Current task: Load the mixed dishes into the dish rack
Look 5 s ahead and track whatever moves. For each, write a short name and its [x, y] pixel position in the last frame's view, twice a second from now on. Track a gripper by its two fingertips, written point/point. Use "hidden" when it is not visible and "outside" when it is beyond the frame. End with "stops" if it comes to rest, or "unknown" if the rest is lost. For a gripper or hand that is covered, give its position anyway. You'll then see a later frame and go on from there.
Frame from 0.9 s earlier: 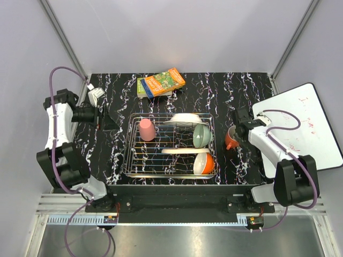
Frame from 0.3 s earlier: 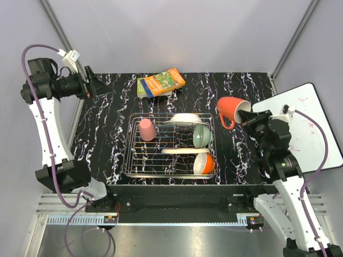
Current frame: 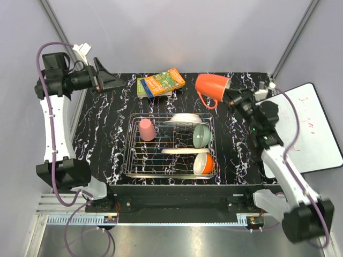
orange mug: [212, 88] [186, 78] [174, 82] [171, 84] [167, 84] [163, 83] [149, 86] [143, 113] [138, 140] [142, 151] [146, 153]
robot's left gripper: [119, 86]/[125, 82] [144, 76]/[143, 74] [152, 75]/[150, 74] [156, 79]/[156, 78] [159, 81]/[159, 80] [162, 84]/[162, 83] [150, 87]/[149, 86] [134, 106]/[140, 108] [132, 136]/[140, 143] [138, 144]/[146, 152] [141, 147]/[149, 156]
robot's right gripper: [217, 89]/[217, 89] [187, 78]/[187, 78] [176, 83]/[176, 83] [171, 85]/[171, 85] [168, 85]/[168, 85] [163, 85]/[163, 85] [168, 85]/[169, 91] [199, 80]/[202, 85] [210, 89]/[215, 93] [213, 93]/[218, 96] [213, 95]/[218, 99]

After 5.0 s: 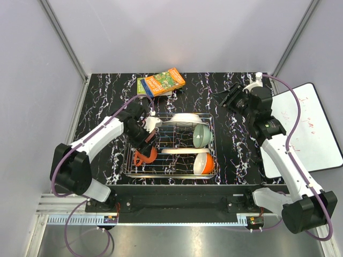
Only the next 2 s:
robot's left gripper: [140, 148]/[149, 156] [142, 147]/[151, 156] [139, 147]/[150, 159] [140, 129]/[152, 143] [118, 119]/[133, 129]
robot's right gripper: [213, 95]/[218, 99] [213, 96]/[219, 100] [212, 96]/[220, 102] [210, 101]/[223, 108] [197, 116]/[211, 117]

